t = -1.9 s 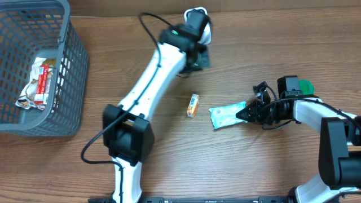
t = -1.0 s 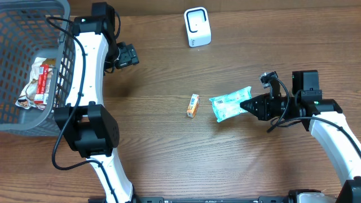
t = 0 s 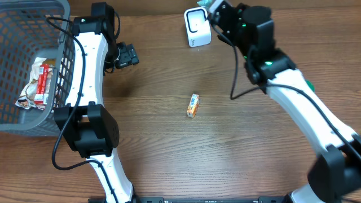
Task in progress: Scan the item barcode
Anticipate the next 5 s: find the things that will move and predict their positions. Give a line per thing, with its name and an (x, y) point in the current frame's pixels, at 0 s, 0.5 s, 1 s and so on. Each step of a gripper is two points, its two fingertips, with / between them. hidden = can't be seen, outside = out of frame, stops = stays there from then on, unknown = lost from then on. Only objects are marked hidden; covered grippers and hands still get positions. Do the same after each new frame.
teal wipes packet: (208, 2) (204, 10) (197, 20) (199, 18) (201, 16) (203, 14) (205, 12) (210, 13) (247, 69) (262, 95) (261, 94)
robot's right gripper: (226, 7)/(226, 7) (218, 11)/(218, 10) (206, 21)/(206, 21) (207, 23)/(208, 23) (209, 16)/(209, 15) (208, 20)/(208, 19) (208, 23)/(208, 23) (219, 11)/(220, 10) (261, 68)/(261, 68) (266, 92)/(277, 92) (241, 91)/(252, 93)

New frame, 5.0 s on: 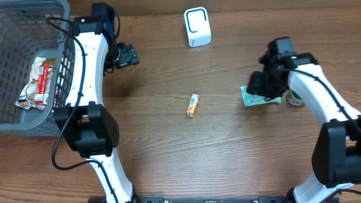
small orange box: (193, 105) (193, 105) hidden (193, 105) (193, 105) (185, 104) (179, 104) (178, 103) (177, 103) (179, 104) (184, 106)
robot's right gripper: (245, 91)/(256, 93) (207, 102)/(207, 102) (194, 104)/(194, 104) (201, 104)/(201, 104) (197, 104)/(197, 104) (195, 106)/(195, 106) (184, 102)/(191, 102) (186, 104)/(193, 105) (181, 106)/(187, 107) (182, 105)/(188, 106) (199, 107)/(205, 109)

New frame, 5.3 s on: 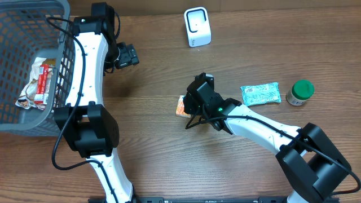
small orange box: (184, 107) (184, 106) (184, 106) (188, 104) (193, 98) (206, 81) hidden hidden (197, 11) stops
robot's right gripper: (185, 101)/(196, 102) (185, 106)/(196, 107) (184, 107)/(193, 108) (192, 104)/(192, 104) (198, 98)/(198, 98) (210, 84)/(211, 84) (219, 12)/(219, 12) (213, 2)/(213, 2) (200, 10)/(200, 10) (200, 17)/(200, 17) (201, 18)/(201, 18)

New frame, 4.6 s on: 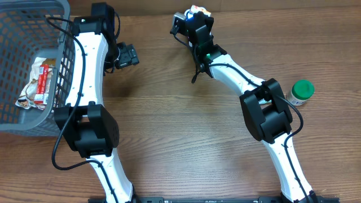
teal wipes packet: (261, 94) (261, 94) (261, 94) (261, 94) (261, 94) (261, 94) (263, 98) (267, 100) stops
small orange box: (200, 12) (197, 14) hidden (269, 91) (267, 94) (265, 96) hidden hidden (275, 95) stops
robot's right gripper: (201, 14)/(201, 14) (204, 20)/(204, 20) (258, 55)/(258, 55) (273, 88)/(273, 88) (258, 96)/(279, 96) (241, 74)/(262, 74) (234, 83)/(250, 83) (240, 105)/(258, 103) (230, 95)/(251, 94) (246, 77)/(271, 80) (270, 69)/(299, 76)

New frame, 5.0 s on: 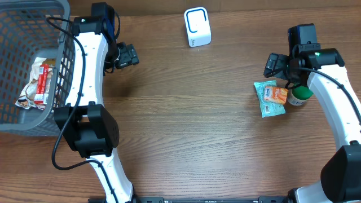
robot's left gripper: (107, 73)/(133, 64) (111, 69)/(137, 63) (60, 19)/(97, 16) outside/(25, 32) (12, 77)/(39, 63) (32, 87)/(57, 79) (38, 94)/(62, 87) (38, 94)/(62, 84) (29, 80)/(55, 70) (36, 94)/(62, 86) (16, 62)/(45, 53)

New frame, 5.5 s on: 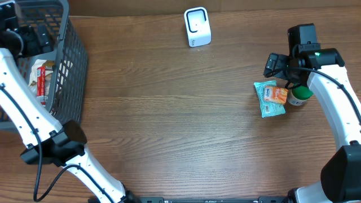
white and brown snack bag: (39, 85) (39, 85) (39, 85) (39, 85) (39, 85) (39, 85) (39, 83) (39, 79) (47, 70) (73, 50) (90, 37)
red stick pack: (41, 86) (41, 86) (41, 86) (41, 86) (41, 86) (41, 86) (39, 84) (37, 81) (42, 72) (62, 51) (76, 37)
robot's left gripper: (21, 48)/(53, 39) (28, 49)/(62, 39) (11, 44)/(45, 32) (21, 68)/(50, 61) (23, 90)/(50, 83) (33, 89)/(59, 88) (42, 90)/(57, 90) (44, 89)/(45, 89) (25, 69)/(26, 69) outside/(1, 16) (128, 57)/(129, 57)

